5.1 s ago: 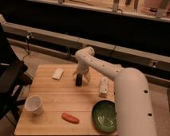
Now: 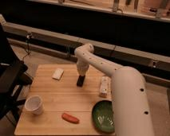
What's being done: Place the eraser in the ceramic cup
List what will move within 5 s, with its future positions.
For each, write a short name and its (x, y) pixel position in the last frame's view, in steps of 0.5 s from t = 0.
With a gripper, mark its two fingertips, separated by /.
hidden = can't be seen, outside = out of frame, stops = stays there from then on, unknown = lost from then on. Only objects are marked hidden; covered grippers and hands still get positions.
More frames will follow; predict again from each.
black eraser: (81, 80) (81, 80) (81, 80) (81, 80) (81, 80) (81, 80) (81, 80) (80, 78) (80, 76) (79, 72) (77, 71)
robot's right gripper: (82, 76)/(81, 75) (85, 78)/(78, 75) (88, 79)/(75, 73) (90, 79)/(76, 72) (90, 81)/(77, 74) (88, 83)/(76, 78) (83, 82)/(79, 80) (81, 78)/(80, 78) (81, 75)/(80, 75) (80, 73)/(79, 72) (79, 71)/(78, 71)

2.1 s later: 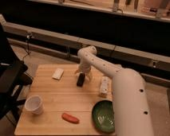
black eraser: (81, 80) (81, 80) (81, 80) (80, 78) (80, 75) (79, 72) (77, 71) (75, 71) (73, 71) (71, 71) (69, 71)
robot's right gripper: (90, 81)/(76, 75) (87, 83)/(76, 78) (82, 82)/(79, 80) (81, 78)/(80, 78) (80, 74)/(80, 74) (80, 73)/(79, 72) (78, 71)/(77, 71) (77, 70)/(76, 70) (76, 70)/(75, 69) (75, 69)/(74, 69) (74, 70)/(73, 69)

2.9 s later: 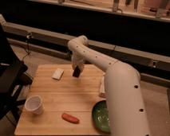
black eraser: (77, 71) (75, 71) (73, 71) (71, 71) (69, 71) (67, 72) (65, 72) (63, 72) (61, 72) (59, 72) (57, 72)
robot's right gripper: (79, 71)/(78, 71) (78, 71)/(77, 71) (77, 70)/(76, 69) (75, 69)/(74, 69) (74, 70)/(73, 69) (72, 70)/(71, 70) (70, 71)/(69, 70) (67, 71)/(66, 71) (65, 72)/(63, 71) (62, 72)/(60, 72) (58, 72)/(57, 72)

